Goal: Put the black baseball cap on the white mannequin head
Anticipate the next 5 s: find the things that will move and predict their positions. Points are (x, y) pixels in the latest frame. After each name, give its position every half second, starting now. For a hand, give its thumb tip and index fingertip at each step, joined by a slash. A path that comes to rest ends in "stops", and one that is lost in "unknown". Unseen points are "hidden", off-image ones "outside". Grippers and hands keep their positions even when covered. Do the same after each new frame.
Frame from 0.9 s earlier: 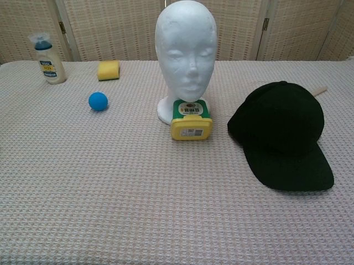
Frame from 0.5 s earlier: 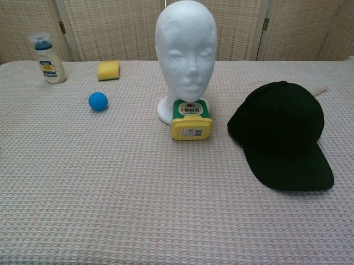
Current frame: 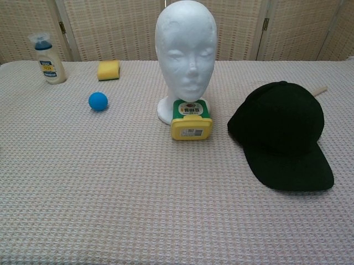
black baseball cap: (282, 135) (282, 135) (282, 135) (282, 135) (282, 135) (275, 127) (274, 97) (292, 52) (283, 8) hidden hidden
five-fingered robot hand: outside (353, 190)/(353, 148) (350, 203)/(327, 160) (330, 201)/(307, 161) (310, 189)/(296, 164) (304, 169)/(299, 158) (314, 128)/(313, 121) outside outside outside outside

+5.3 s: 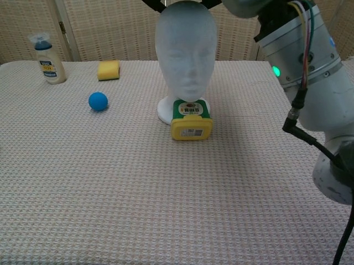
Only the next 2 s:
black baseball cap: (187, 0) (182, 3) (182, 20) (185, 35) (185, 38)
five-fingered robot hand: outside (199, 5)/(189, 2) (201, 33)/(187, 18) (219, 40)/(181, 5) (294, 40)/(295, 0)

